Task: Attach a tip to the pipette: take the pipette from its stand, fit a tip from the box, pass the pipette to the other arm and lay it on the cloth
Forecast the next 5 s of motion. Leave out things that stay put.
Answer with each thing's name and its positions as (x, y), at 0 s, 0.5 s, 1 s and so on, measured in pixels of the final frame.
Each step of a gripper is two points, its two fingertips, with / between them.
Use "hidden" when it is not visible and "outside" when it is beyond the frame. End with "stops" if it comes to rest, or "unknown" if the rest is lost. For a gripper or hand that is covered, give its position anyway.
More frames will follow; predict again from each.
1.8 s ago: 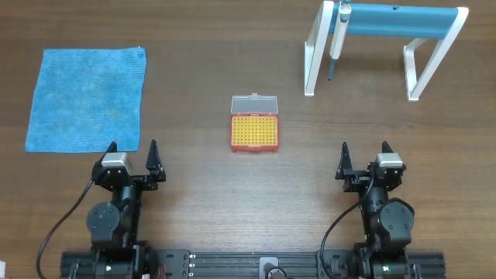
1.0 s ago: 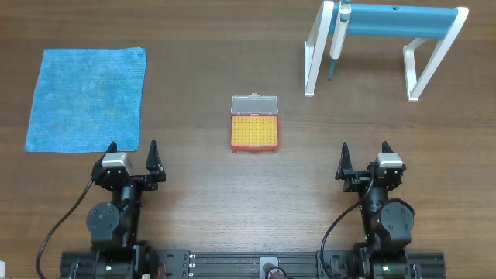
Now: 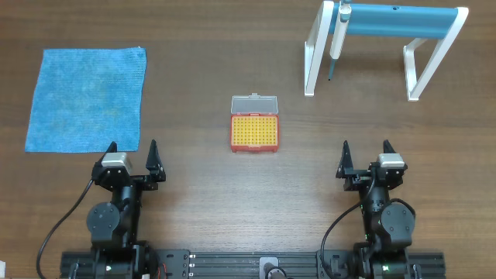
white and blue pipette: (339, 36) (339, 36) (339, 36) (339, 36) (339, 36) (348, 35) (351, 33) (309, 59) (273, 82) (258, 91) (246, 98)
right gripper: (346, 140)/(386, 139) (332, 74)/(371, 72) (325, 47)/(365, 46) (327, 41)/(367, 40) (329, 37)/(367, 36) (338, 34)/(362, 34) (340, 32)/(356, 32) (295, 57)/(314, 56) (258, 81)/(279, 78) (244, 93)/(264, 89) (233, 101)/(252, 96)

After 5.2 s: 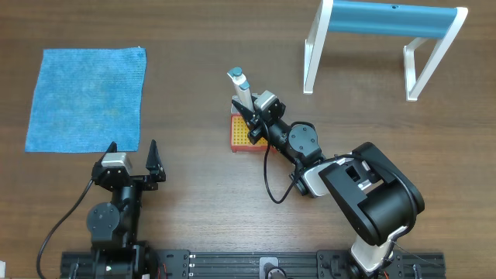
white and blue pipette: (246, 97) (245, 97) (245, 97) (244, 99) (246, 100) (247, 96) (254, 95) (259, 96) (251, 103) (245, 108) (241, 108)
yellow pipette tip: hidden hidden hidden hidden hidden hidden hidden (256, 167) (250, 177) (244, 184) (242, 186)
left gripper: (114, 142)/(153, 140) (114, 142)/(153, 140) (114, 142)/(153, 140) (114, 142)/(153, 140) (114, 142)/(153, 140) (114, 142)/(154, 140) (115, 142)/(154, 140) (122, 139)/(159, 139) (167, 122)/(187, 126) (207, 104)/(213, 111) (237, 86)/(237, 92)
right gripper: (232, 100)/(252, 95) (231, 100)/(251, 96) (231, 101)/(250, 96) (230, 103)/(249, 97) (232, 103)/(251, 98) (232, 99)/(252, 94) (237, 103)/(250, 99) (240, 108)/(248, 105) (232, 116)/(239, 113) (225, 121)/(232, 118) (220, 123)/(227, 120)

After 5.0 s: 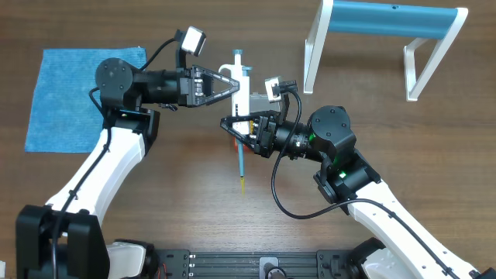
white and blue pipette: (240, 108) (240, 108) (230, 105) (166, 127) (131, 120) (107, 104) (83, 88) stops
yellow pipette tip: (242, 186) (241, 187) (235, 183) (191, 188) hidden hidden hidden hidden hidden (79, 141) (79, 141)
left gripper: (239, 85)/(239, 91) (247, 84)/(246, 88) (242, 79)/(241, 84) (176, 112)/(167, 120) (136, 107)/(133, 113) (107, 90)/(112, 93) (78, 73)/(92, 73) (71, 74)/(103, 74) (64, 59)/(104, 57) (117, 111)/(157, 103) (106, 176)/(155, 174)
right gripper: (220, 123)/(227, 120) (220, 123)/(227, 120) (218, 135)/(226, 130) (252, 129)/(261, 128) (260, 127)/(269, 127) (259, 128)/(268, 127) (259, 129)/(267, 128) (260, 129)/(268, 128) (275, 116)/(285, 124) (308, 140)/(340, 150) (334, 174)/(380, 166)

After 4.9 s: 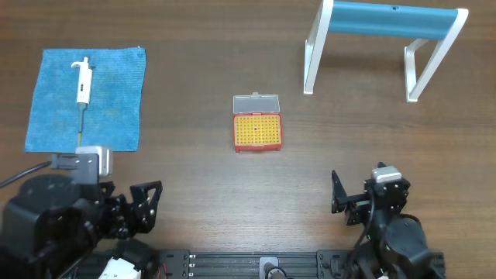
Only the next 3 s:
left gripper: (112, 182)/(160, 182) (84, 151)/(133, 143) (98, 133)/(141, 128) (112, 143)/(152, 138) stops
right gripper: (333, 170)/(381, 163) (336, 188)/(380, 181) (336, 188)/(380, 181) (344, 180)/(389, 176) (385, 141)/(436, 153) (359, 139)/(405, 144) (350, 140)/(394, 143)

